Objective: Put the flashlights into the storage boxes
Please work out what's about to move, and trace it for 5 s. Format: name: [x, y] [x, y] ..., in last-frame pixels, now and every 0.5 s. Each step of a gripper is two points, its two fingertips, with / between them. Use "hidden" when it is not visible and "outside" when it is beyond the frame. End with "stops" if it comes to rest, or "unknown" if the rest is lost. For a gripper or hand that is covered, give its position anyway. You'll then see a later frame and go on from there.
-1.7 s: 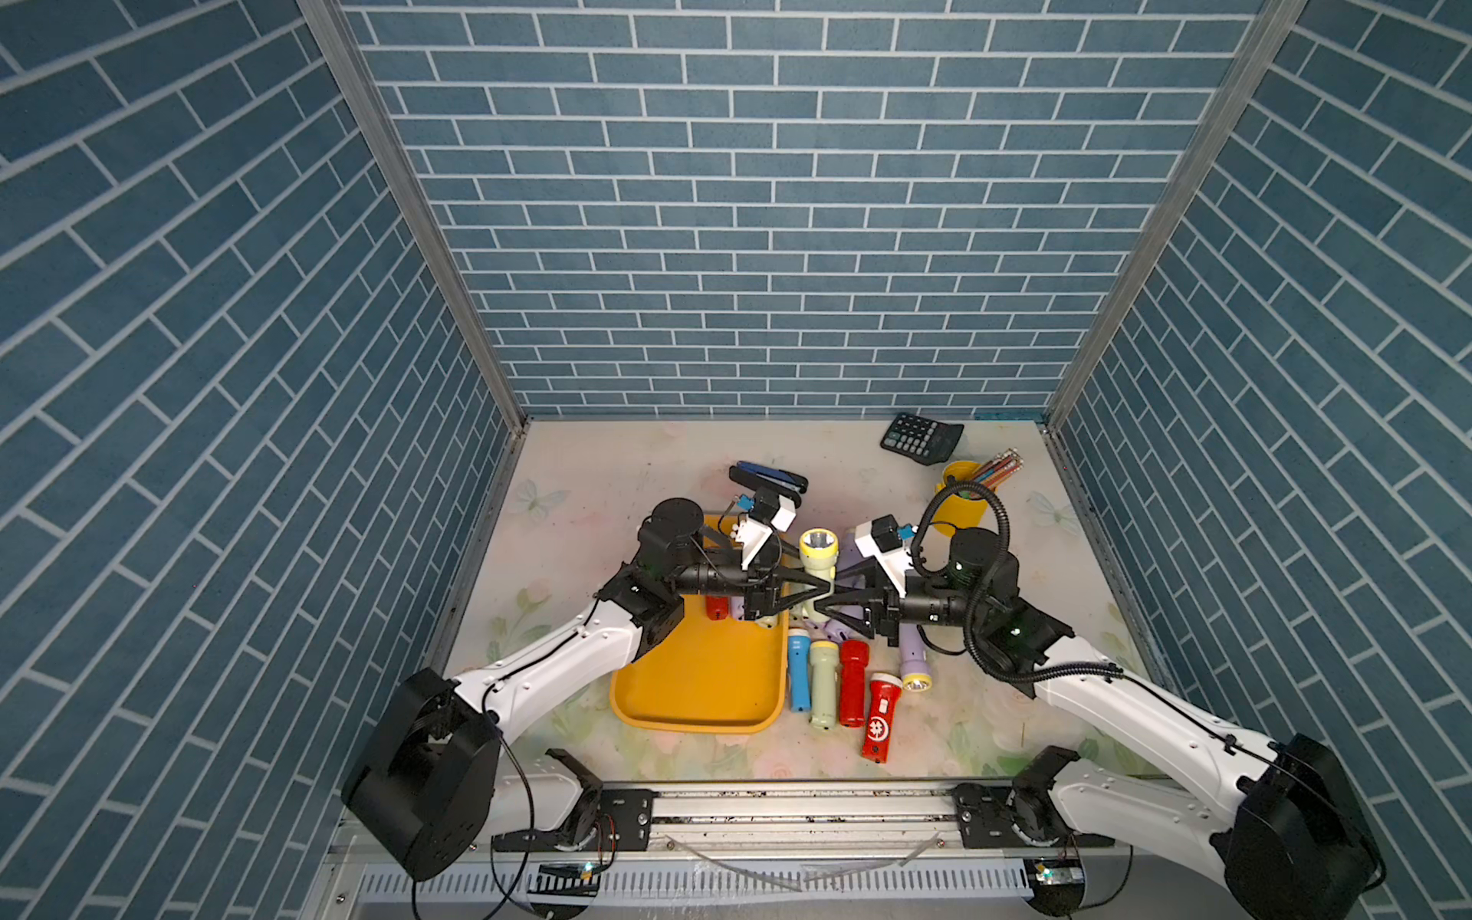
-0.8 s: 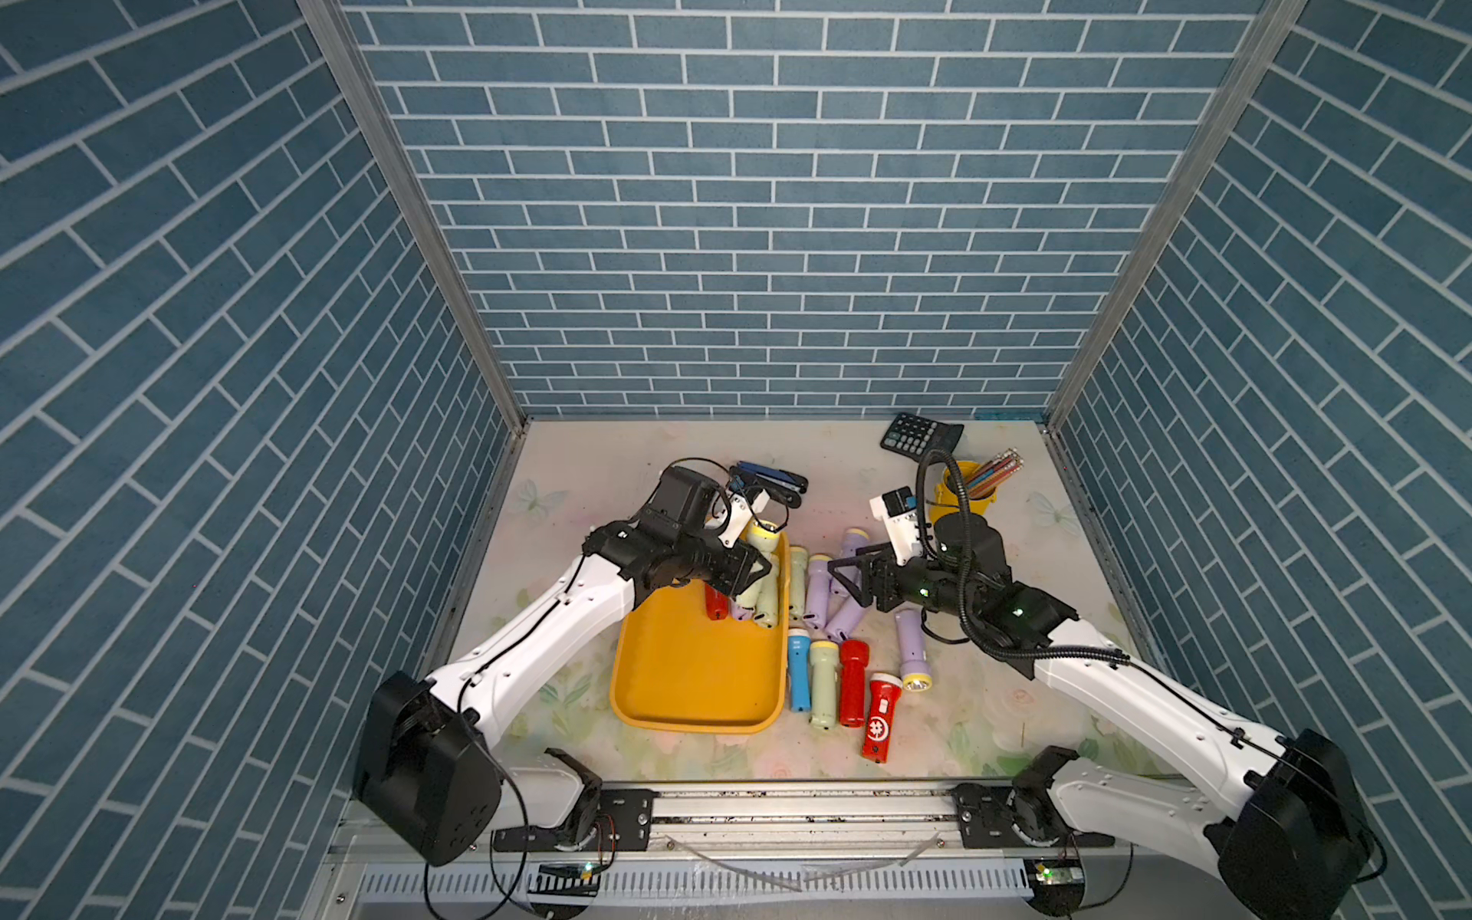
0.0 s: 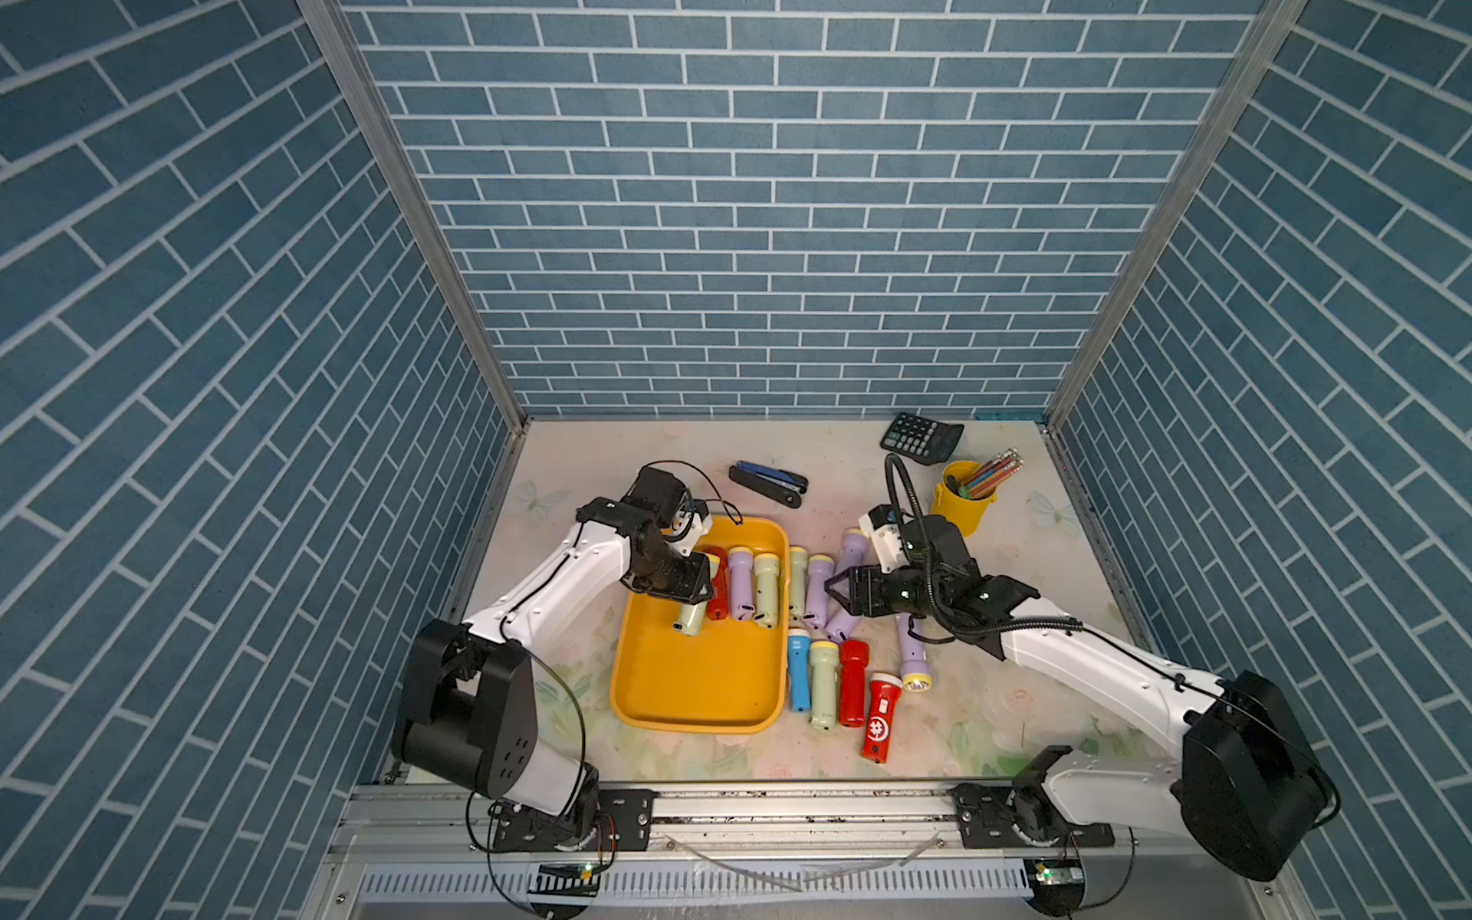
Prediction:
left gripper: [711, 589]/[688, 598] [701, 582]/[676, 588] [699, 576]/[675, 582] [702, 573]/[678, 580] [703, 570]/[676, 577] [704, 563]/[676, 574] [701, 553]/[679, 567] [703, 543]/[685, 560] [706, 551]/[691, 570] [708, 559]/[697, 580] [711, 557]/[702, 577]
right gripper: [826, 582]/[842, 607] [826, 585]/[842, 609] [828, 589]/[844, 612] [830, 591]/[846, 615] [830, 591]/[846, 616] [830, 591]/[846, 616] [832, 589]/[848, 614] [841, 595]/[854, 621] [859, 628]/[863, 656] [876, 660]/[872, 690] [872, 699]/[888, 720]

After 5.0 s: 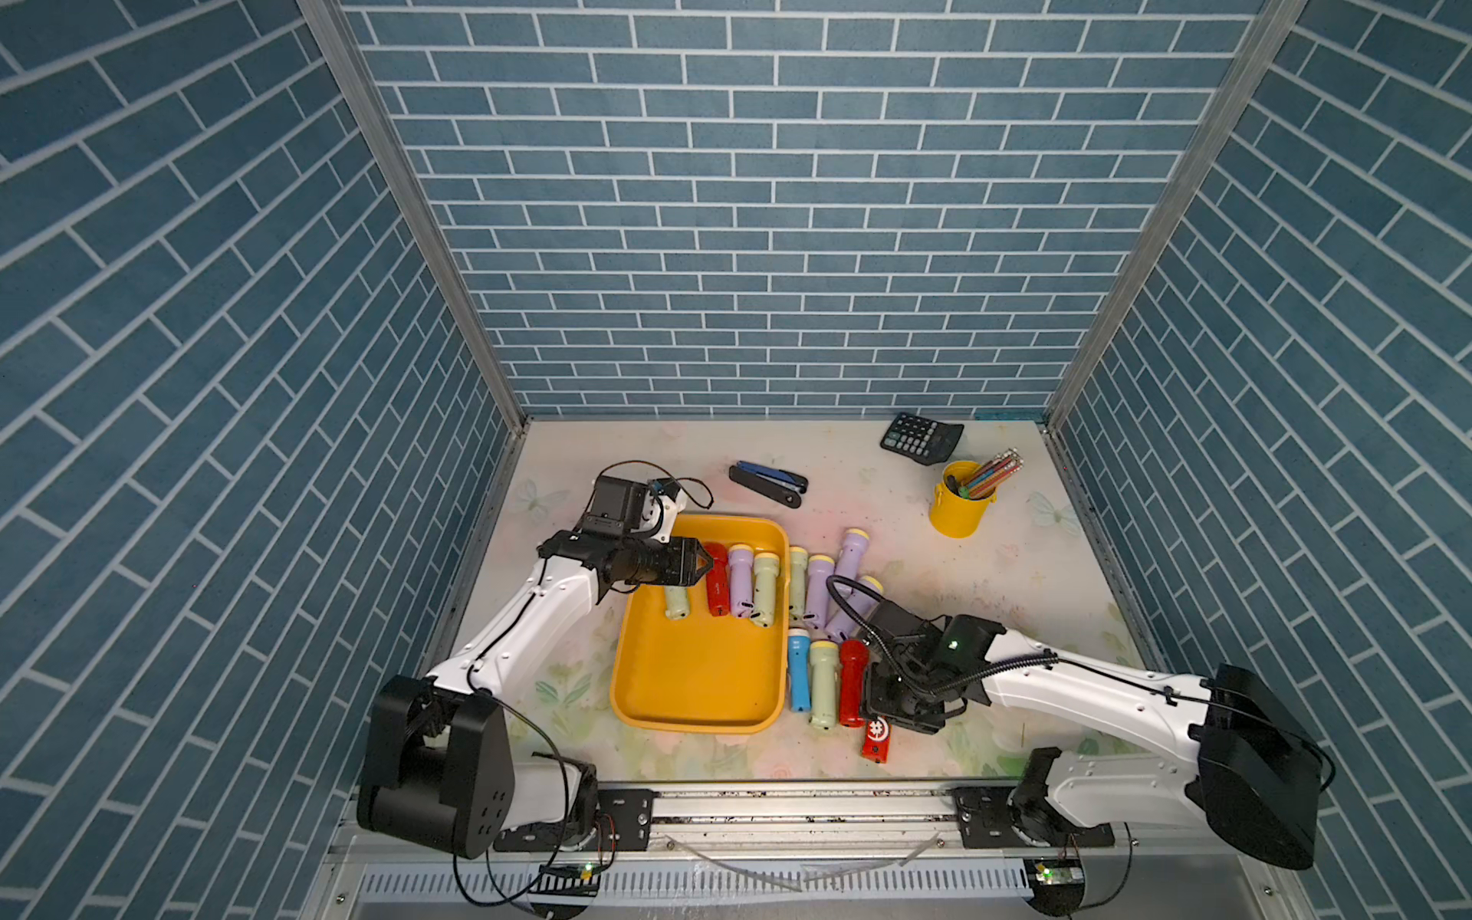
red flashlight with white rim: [881, 715] [885, 718] [890, 718] [888, 666] [879, 618] [846, 592] [830, 598] [821, 598] [820, 595] [809, 589] [774, 580]
left gripper: [711, 557]/[702, 577] [712, 557]/[702, 577] [713, 557]/[702, 577] [737, 560]/[723, 582] [760, 563]/[749, 588] [775, 566]/[780, 594] [796, 590]/[800, 621] [817, 605]/[820, 632] [826, 609]/[827, 626] [818, 603]/[815, 616] [784, 591]/[773, 606]
right gripper: [872, 699]/[888, 720] [874, 702]/[897, 717] [876, 704]/[904, 715] [874, 655]/[890, 672] [865, 610]/[873, 630] [834, 589]/[842, 603] [819, 598]/[824, 612] [811, 600]/[814, 612] [811, 598]/[812, 610] [833, 580]/[825, 600] [866, 560]/[846, 589]

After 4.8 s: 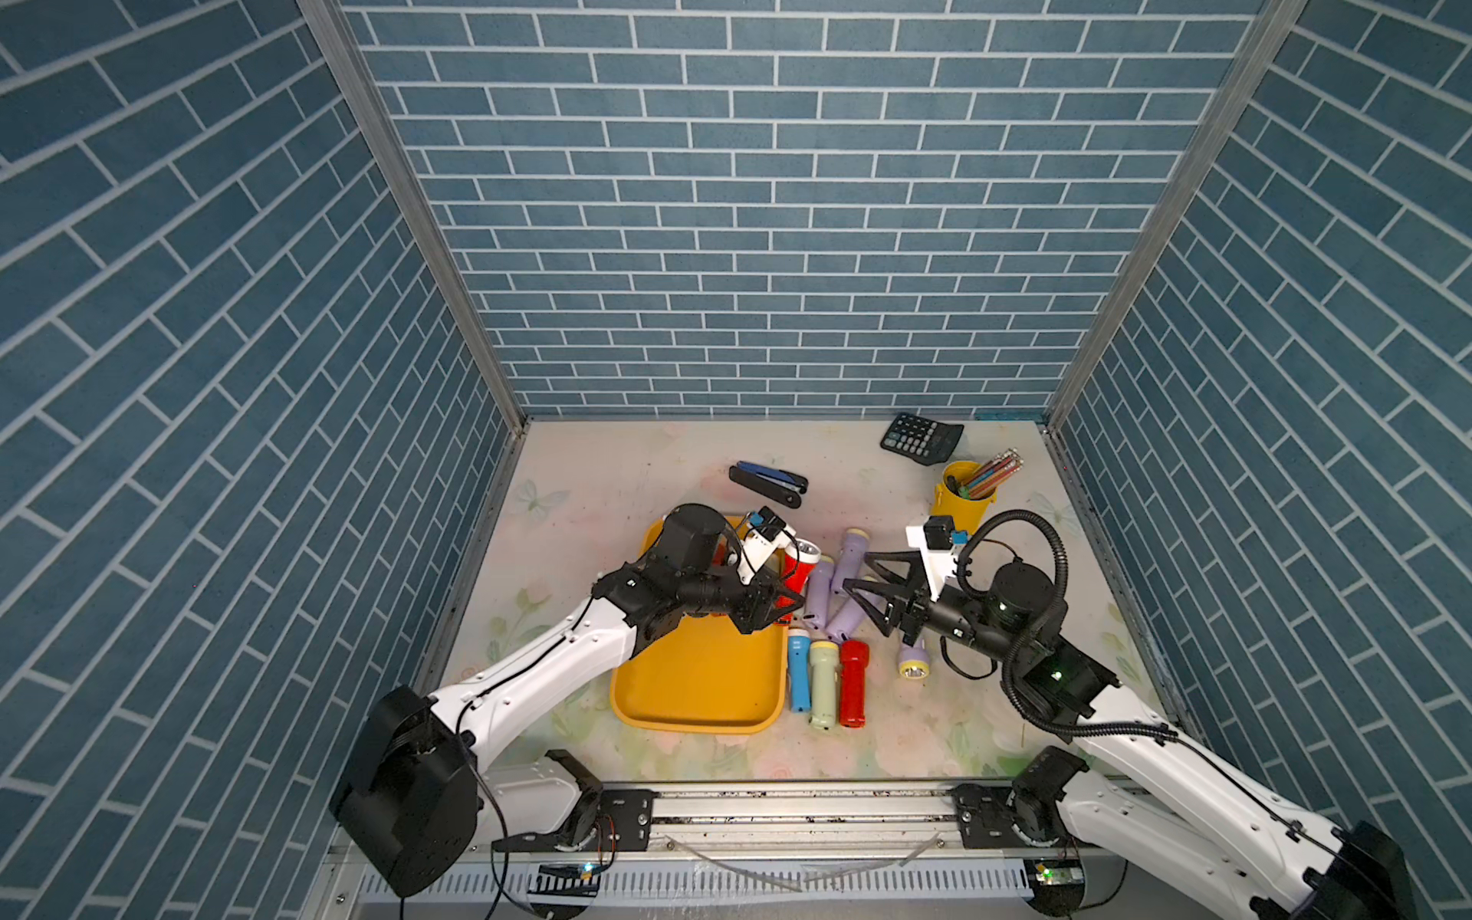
red flashlight with white rim: [791, 582] [749, 577] [707, 572] [691, 572] stops
left gripper: [800, 593]/[791, 609] [760, 588]/[745, 600] [720, 582]/[699, 590] [704, 581]/[681, 587] [706, 583]/[681, 588] [704, 576]/[682, 582] [702, 561]/[683, 570] [701, 568]/[683, 574] [699, 566]/[681, 573] [699, 564]/[681, 571] [701, 546]/[689, 562]
right gripper: [865, 557]/[844, 586] [868, 566]/[848, 592] [871, 576]/[852, 598] [872, 580]/[854, 600] stops

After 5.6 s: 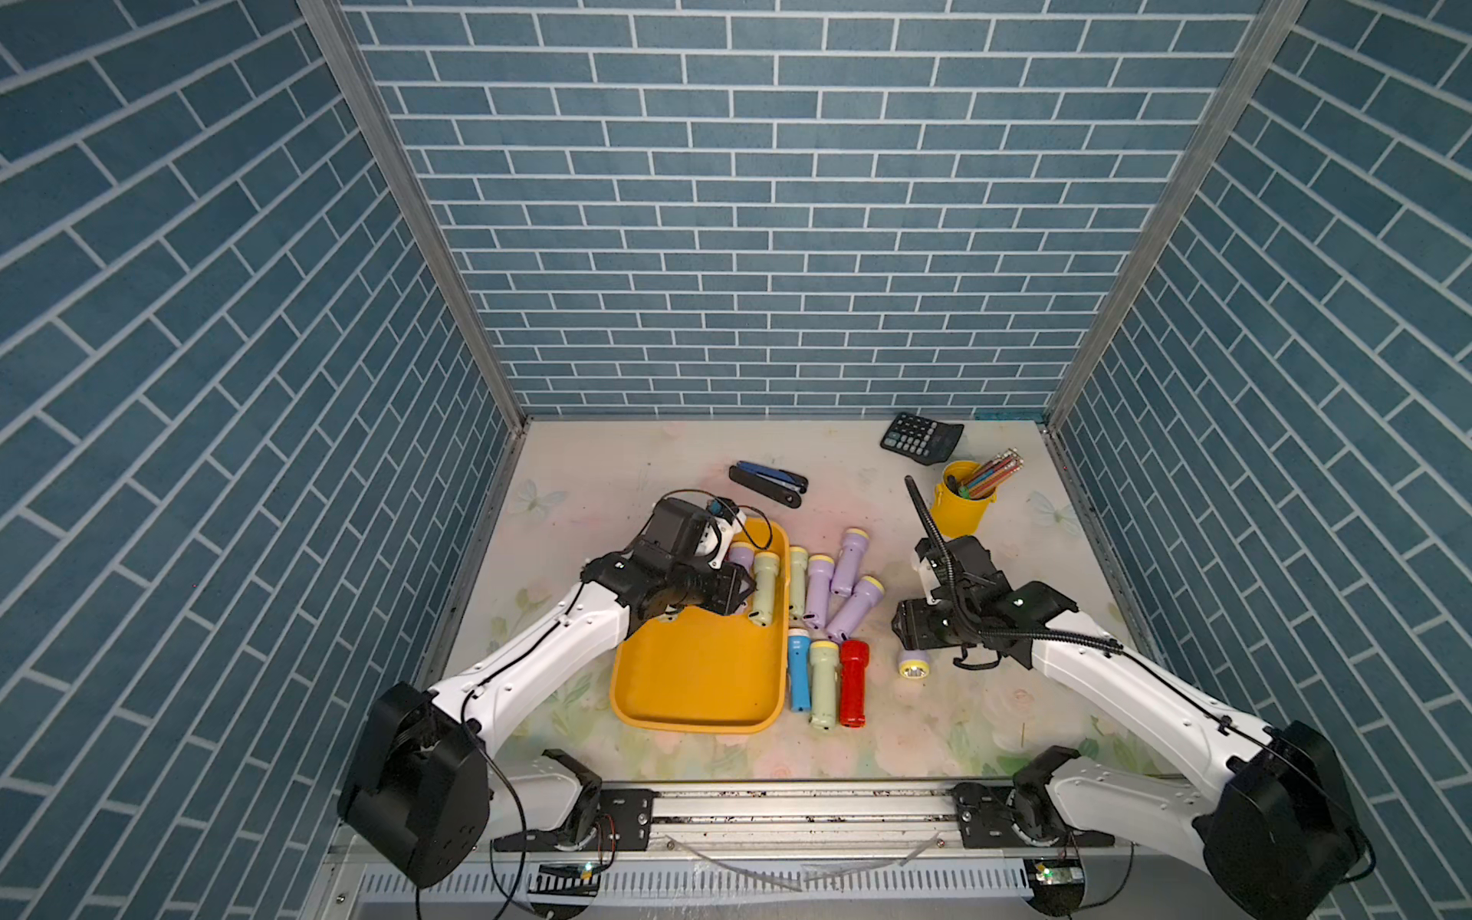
purple flashlight with yellow rim: [911, 637] [911, 637] [911, 637] [911, 637] [907, 618] [889, 595] [858, 604] [841, 602] [839, 599] [836, 598] [801, 592]
left gripper: [754, 586]/[738, 612] [776, 595]/[759, 620] [779, 592]/[761, 617] [780, 591]/[761, 616] [789, 585]/[769, 608] [811, 577]/[789, 594] [826, 581]/[806, 596] [833, 588]/[814, 608] [837, 592]/[817, 613] [832, 592]/[814, 611] [793, 590]/[786, 604]
right gripper: [899, 607]/[897, 635] [915, 616]/[919, 646] [905, 616]/[925, 631] [899, 618]/[925, 623] [892, 600]/[916, 611] [873, 584]/[886, 606] [847, 598]/[850, 618] [836, 595]/[841, 613] [835, 592]/[839, 611] [839, 586]/[838, 606] [852, 560]/[830, 591]

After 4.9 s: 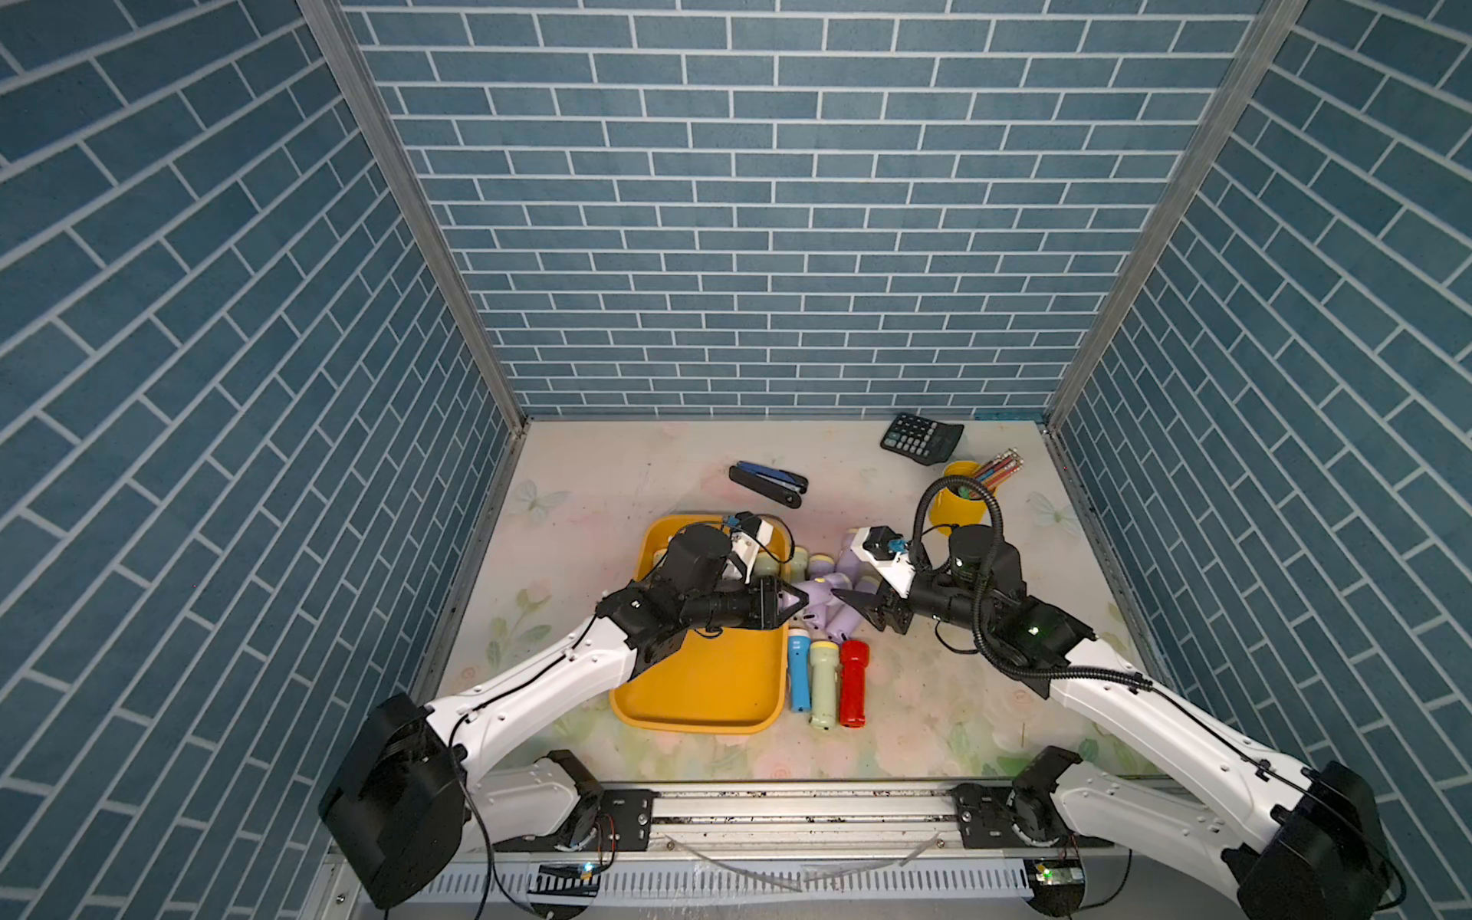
purple flashlight with yellow rim: [821, 598] [722, 570] [708, 577] [722, 572] stops
left gripper: [810, 593]/[805, 609] [727, 575]/[708, 584] [718, 584]/[697, 584] [731, 584]/[710, 580] [736, 584]/[713, 580] [740, 581]/[712, 575] [742, 572]/[712, 564] [750, 579]/[729, 578] [769, 608]/[755, 622] [780, 627]/[770, 650] [781, 627]/[772, 650]
right gripper: [853, 563]/[833, 593] [846, 547]/[821, 580] [846, 554]/[823, 584] [850, 560]/[825, 588] [851, 563]/[828, 591] [856, 569]/[831, 595] [860, 573]/[835, 598] [861, 591]/[841, 618] [864, 626]/[853, 654] [859, 650]/[859, 678] [849, 666]/[865, 685]

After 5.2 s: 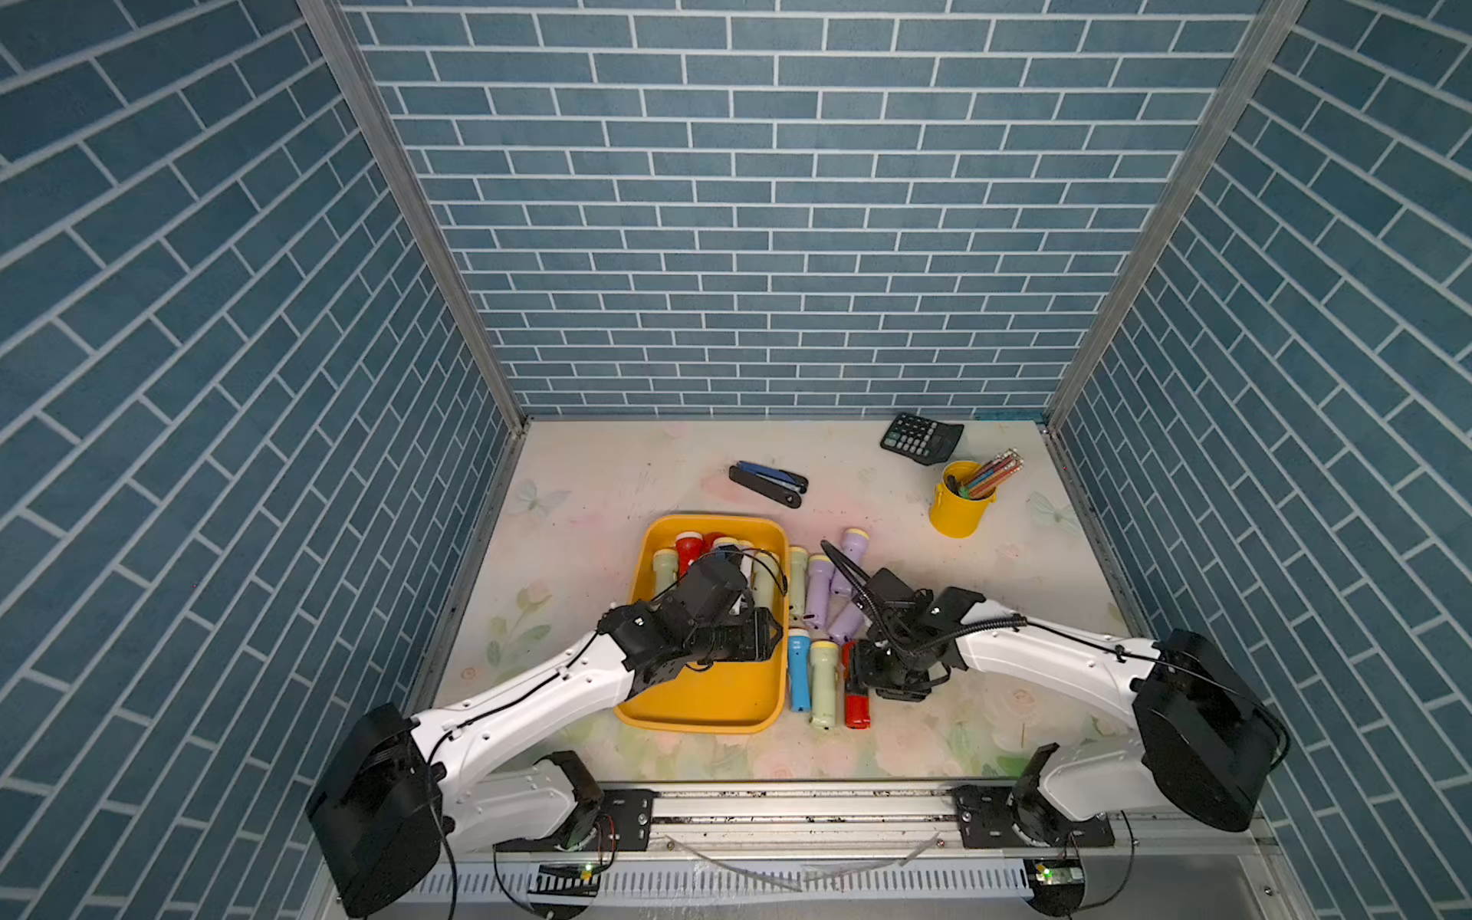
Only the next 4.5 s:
plain red flashlight: [856, 685] [856, 685] [854, 653] [839, 624] [817, 603] [809, 604] [800, 605] [752, 637] [742, 662] [750, 672]
left gripper: [782, 626]/[773, 649] [780, 628]/[770, 651] [801, 620]/[790, 646] [816, 611]/[806, 636] [825, 604]/[816, 625] [821, 602]/[811, 622] [817, 600]/[807, 619] [771, 632]/[753, 646] [759, 656]/[736, 669] [766, 667]/[741, 676]
right gripper: [846, 674]/[869, 688] [842, 692]/[869, 701] [845, 666]/[863, 678] [832, 640]/[840, 656] [812, 618]/[813, 640] [809, 617]/[808, 641] [807, 616]/[803, 642] [837, 598]/[820, 615] [848, 596]/[829, 612] [849, 596]/[830, 612]

